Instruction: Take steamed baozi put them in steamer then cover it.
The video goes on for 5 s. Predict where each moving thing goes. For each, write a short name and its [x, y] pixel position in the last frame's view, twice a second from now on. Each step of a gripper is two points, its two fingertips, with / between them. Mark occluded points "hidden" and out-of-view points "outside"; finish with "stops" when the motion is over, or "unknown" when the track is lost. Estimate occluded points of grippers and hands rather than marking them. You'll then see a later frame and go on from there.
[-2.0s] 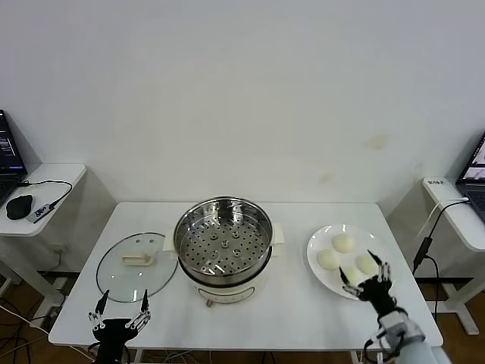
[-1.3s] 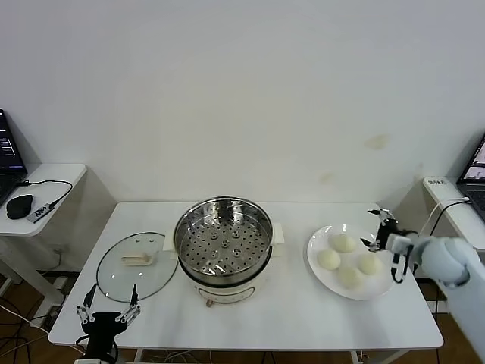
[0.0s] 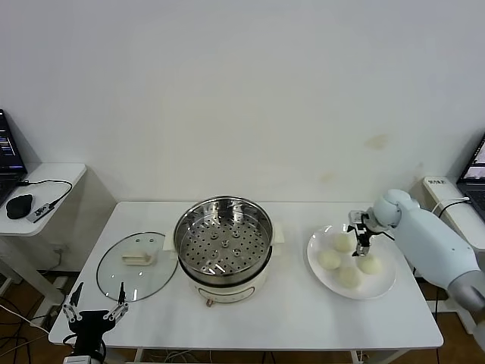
white baozi: [343, 243] [342, 243] [343, 243] [344, 227] [308, 181] [260, 201] [229, 214] [227, 216] [224, 218] stops
robot's left gripper: [85, 280]/[124, 280] [83, 279]/[123, 279] [84, 279]/[124, 279] [88, 276]/[127, 276] [89, 277]/[127, 275] [96, 280]/[132, 276] [96, 281]/[131, 276] [97, 280]/[132, 275] [98, 280]/[134, 275] [98, 277]/[134, 273] [96, 271]/[132, 268]
robot's right gripper: [348, 233]/[351, 256] [346, 235]/[348, 253] [348, 236]/[350, 251] [339, 208]/[341, 224] [290, 169]/[295, 187] [235, 198]/[247, 214] [219, 215]/[235, 225] [214, 217]/[230, 226] [213, 211]/[237, 224] [222, 199]/[244, 218] [279, 193]/[294, 219]

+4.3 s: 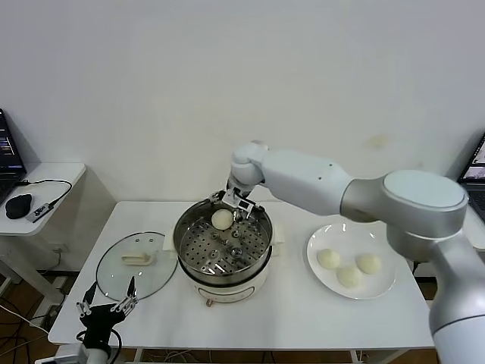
white baozi: [329, 259] [329, 259] [329, 259] [329, 259] [329, 259] [329, 259] [329, 257] [325, 230] [290, 201] [260, 206] [232, 220]
robot's left gripper: [99, 279]/[134, 274] [97, 274]/[133, 270] [96, 271]/[132, 269] [94, 276]/[130, 273] [94, 278]/[131, 275] [95, 276]/[131, 273] [94, 274]/[131, 272] [94, 270]/[131, 268] stops
robot's right gripper: [215, 206]/[238, 221] [251, 191]/[269, 216] [315, 207]/[325, 234] [332, 236]/[339, 261] [330, 249]/[337, 273] [329, 250]/[334, 272] [330, 248]/[334, 266] [324, 213]/[327, 231] [279, 187]/[282, 208] [222, 207]/[224, 228] [201, 228]/[201, 248]

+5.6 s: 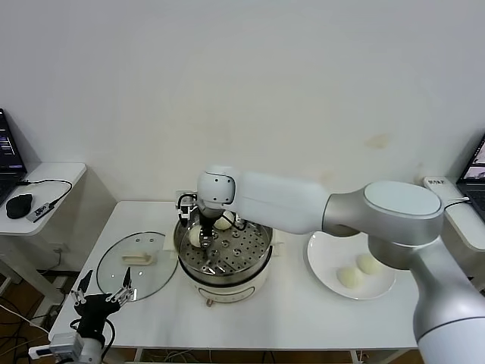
white baozi: [349, 277] [349, 277] [349, 277] [349, 277] [349, 277] [349, 277] [350, 276] [350, 264] [329, 226] [277, 205] [230, 234]
robot's left gripper: [94, 268]/[130, 265] [94, 266]/[131, 263] [98, 262]/[135, 260] [99, 269]/[136, 267] [98, 275]/[135, 273] [97, 277]/[133, 275] [97, 278]/[133, 276] [97, 276]/[133, 274] [97, 273]/[134, 272] stops
robot's right gripper: [203, 225]/[203, 248] [213, 211]/[217, 238] [265, 202]/[274, 230] [328, 223]/[337, 251] [349, 253]/[358, 280] [350, 263]/[357, 289] [349, 269]/[354, 289] [349, 257]/[353, 274] [322, 203]/[326, 222] [258, 199]/[267, 219] [220, 233]/[235, 249]

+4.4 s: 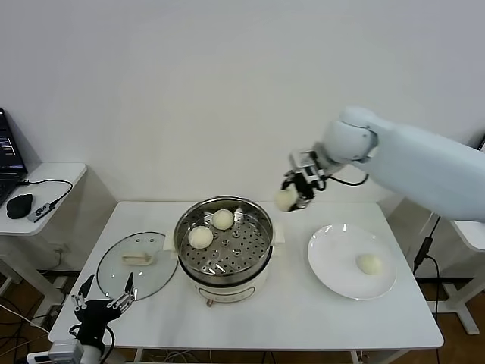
white baozi: [286, 199] [239, 228] [220, 250] [216, 258] stops
robot's right gripper: [270, 195]/[278, 215] [225, 227]/[239, 244] [211, 248]/[229, 259] [207, 255]/[226, 265] [203, 242]/[231, 258] [240, 208]/[261, 231] [306, 207]/[318, 234] [352, 232]/[359, 259] [366, 247]/[373, 272] [368, 251]/[374, 276] [372, 256]/[376, 275]

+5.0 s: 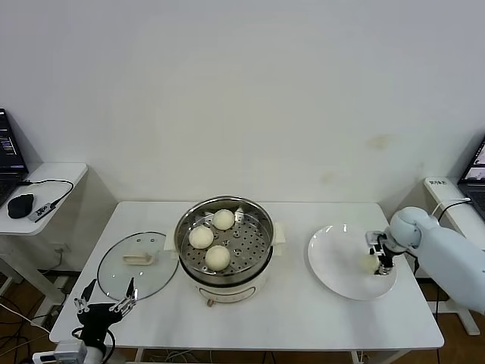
white baozi: [371, 263] [371, 254] [328, 225] [288, 206] [259, 221] [242, 232] [242, 238] stops
robot's left gripper: [98, 277]/[134, 276] [97, 274]/[133, 273] [98, 268]/[135, 267] [98, 265]/[135, 264] [97, 267]/[134, 266] [98, 267]/[134, 266] [98, 267]/[135, 266] [99, 267]/[135, 266] [98, 268]/[134, 267] [93, 263]/[129, 267] [105, 259]/[126, 276]
robot's right gripper: [372, 256]/[376, 275] [370, 246]/[374, 264] [336, 205]/[340, 224] [282, 196]/[284, 217] [244, 213]/[245, 233] [245, 227]/[247, 246] [247, 220]/[250, 246] [246, 203]/[244, 232] [248, 182]/[234, 209] [305, 183]/[278, 201] [381, 219]/[348, 225]

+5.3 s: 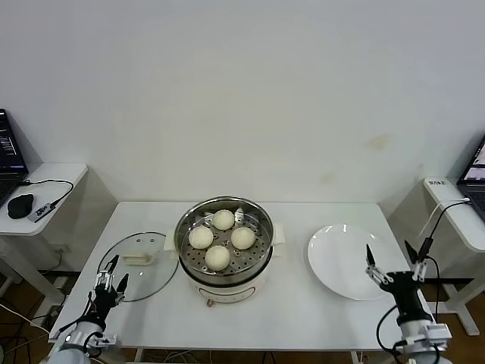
glass lid with cream handle: [137, 267] [137, 267] [137, 267] [137, 267] [134, 266] [129, 263] [109, 254] [113, 239] [150, 235] [181, 234] [207, 232]
robot's left gripper: [119, 255]/[130, 273] [128, 245]/[134, 263] [133, 237]/[136, 255] [133, 228]/[137, 247] [136, 235]/[137, 244] [130, 237]/[131, 238] [110, 226]/[111, 228] [100, 205]/[102, 207] [143, 202]/[144, 204] [182, 195]/[183, 198] [210, 197]/[211, 199]
robot's right gripper: [404, 240]/[368, 243] [416, 257]/[379, 257] [418, 265]/[382, 264] [414, 269]/[378, 268] [406, 269]/[371, 269] [402, 267]/[366, 268] [394, 267]/[359, 269] [388, 267]/[354, 271] [382, 269]/[348, 273] [375, 272]/[342, 277] [372, 274]/[340, 279]

